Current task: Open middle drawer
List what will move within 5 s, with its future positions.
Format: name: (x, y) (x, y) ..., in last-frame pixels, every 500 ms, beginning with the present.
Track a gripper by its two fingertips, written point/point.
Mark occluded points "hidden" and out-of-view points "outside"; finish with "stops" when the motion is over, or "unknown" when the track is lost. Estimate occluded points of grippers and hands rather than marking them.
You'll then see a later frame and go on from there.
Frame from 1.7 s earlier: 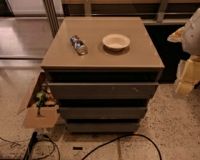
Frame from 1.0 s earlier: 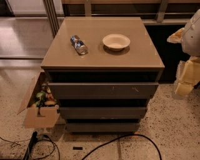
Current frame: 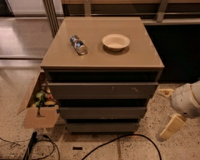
robot gripper: (157, 92)/(160, 139) (155, 95)/(155, 140) (150, 96)/(146, 137) (142, 97)/(134, 132) (138, 97)/(127, 129) (137, 98)/(125, 128) (135, 101)/(123, 130) (133, 104)/(122, 133) (131, 104)/(120, 133) (128, 103)/(119, 132) (125, 103)/(117, 132)

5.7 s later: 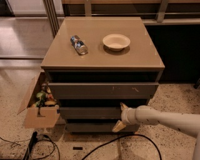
robot gripper: (121, 103)/(114, 131) (120, 103)/(113, 131) (120, 104)/(113, 126) (120, 105)/(114, 119) (120, 105)/(115, 116) (119, 107)/(115, 115) (118, 108)/(115, 115) (118, 108)/(115, 116) (117, 108)/(115, 116) (117, 108)/(114, 120) (119, 104)/(113, 128)

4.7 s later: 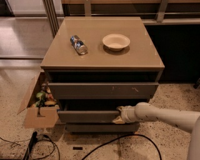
robot gripper: (117, 108)/(113, 121) (119, 104)/(113, 128) (120, 103)/(113, 127) (119, 110)/(115, 123) (117, 115)/(116, 122) (118, 116)/(116, 123) (117, 116)/(116, 122) (117, 115)/(116, 123) (118, 112)/(115, 126) (119, 110)/(115, 129) (119, 111)/(115, 129)

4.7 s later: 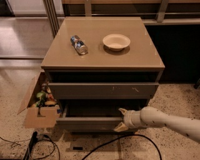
robot gripper: (119, 109)/(114, 130) (119, 112)/(115, 128) (118, 115)/(116, 127) (118, 117)/(116, 126) (118, 117)/(116, 126) (118, 117)/(116, 127) (119, 117)/(116, 129) (123, 111)/(117, 136) (123, 110)/(116, 136) (119, 116)/(116, 131) (119, 119)/(116, 131)

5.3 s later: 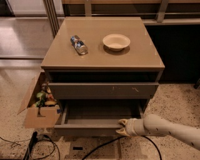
grey middle drawer: (102, 119) (102, 119) (102, 119) (102, 119) (102, 119) (102, 119) (102, 119) (102, 121) (102, 122) stops
robot gripper: (118, 122)/(116, 131) (118, 121)/(116, 131) (118, 121)/(116, 131) (120, 118)/(116, 136) (121, 114)/(117, 141) (121, 114)/(116, 143) (120, 118)/(115, 139) (119, 123)/(115, 138) (117, 127)/(116, 137) (118, 129)/(116, 138) (118, 129)/(116, 139)

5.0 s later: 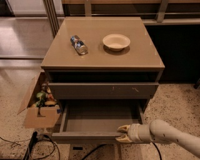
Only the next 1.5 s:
robot gripper: (118, 129)/(116, 139) (118, 129)/(116, 139) (120, 124)/(117, 144) (122, 118)/(118, 150)

